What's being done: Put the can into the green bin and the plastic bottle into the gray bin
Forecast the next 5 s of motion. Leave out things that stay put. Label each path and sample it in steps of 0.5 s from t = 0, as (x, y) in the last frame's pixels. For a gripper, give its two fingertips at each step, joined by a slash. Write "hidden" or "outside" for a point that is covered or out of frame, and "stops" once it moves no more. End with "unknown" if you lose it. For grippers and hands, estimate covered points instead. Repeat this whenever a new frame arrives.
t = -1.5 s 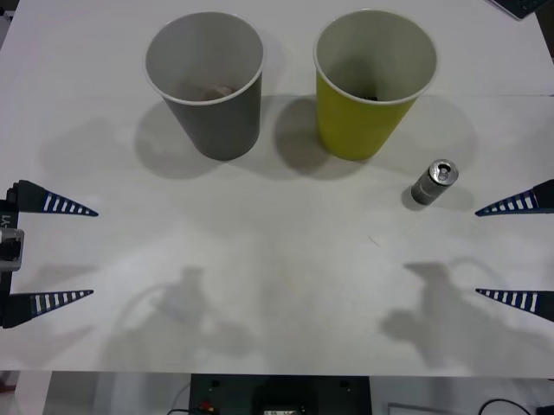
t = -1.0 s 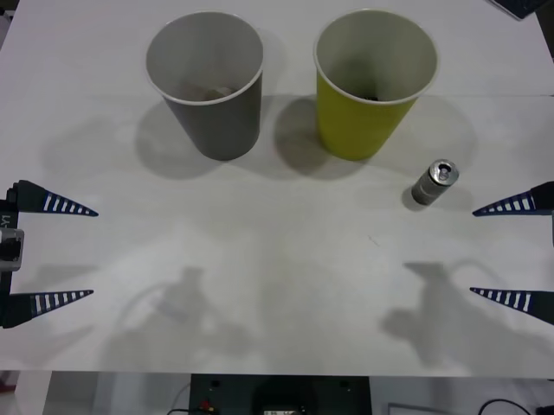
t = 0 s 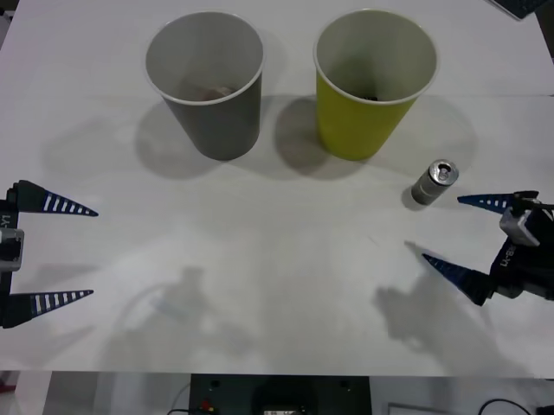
robot's right gripper: (428, 254)/(460, 202) (434, 247)/(483, 211) (436, 233)/(491, 217) (427, 227)/(479, 218) (420, 218)/(471, 211) (415, 206)/(465, 201) (406, 192)/(456, 190) (401, 178)/(450, 179) (402, 171)/(445, 172) (420, 172)/(426, 172) (421, 167)/(425, 167)

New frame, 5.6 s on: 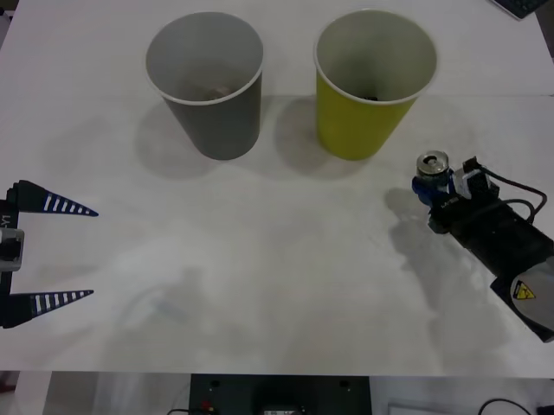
small dark metal can: (431, 177) (438, 177) (457, 149) (476, 121) (489, 92) (453, 53) (416, 46) (382, 63) (359, 94) hidden hidden
robot's right gripper: (421, 174)/(424, 172) (426, 179)/(429, 176) (453, 175)/(455, 172) (474, 148)/(478, 146) (473, 101)/(476, 98) (442, 61)/(445, 58) (398, 40)/(402, 37) (376, 50)/(401, 29) (400, 46)/(438, 9) (445, 71)/(475, 26) (479, 156)/(492, 94)

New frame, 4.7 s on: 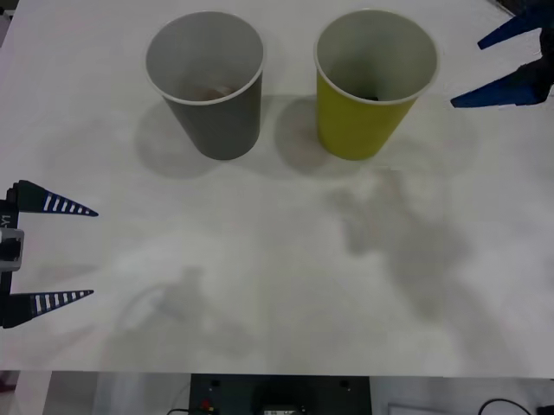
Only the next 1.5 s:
robot's right gripper: (458, 95)/(482, 43) (485, 186)/(493, 121) (490, 247)/(490, 177) (494, 275)/(492, 204)

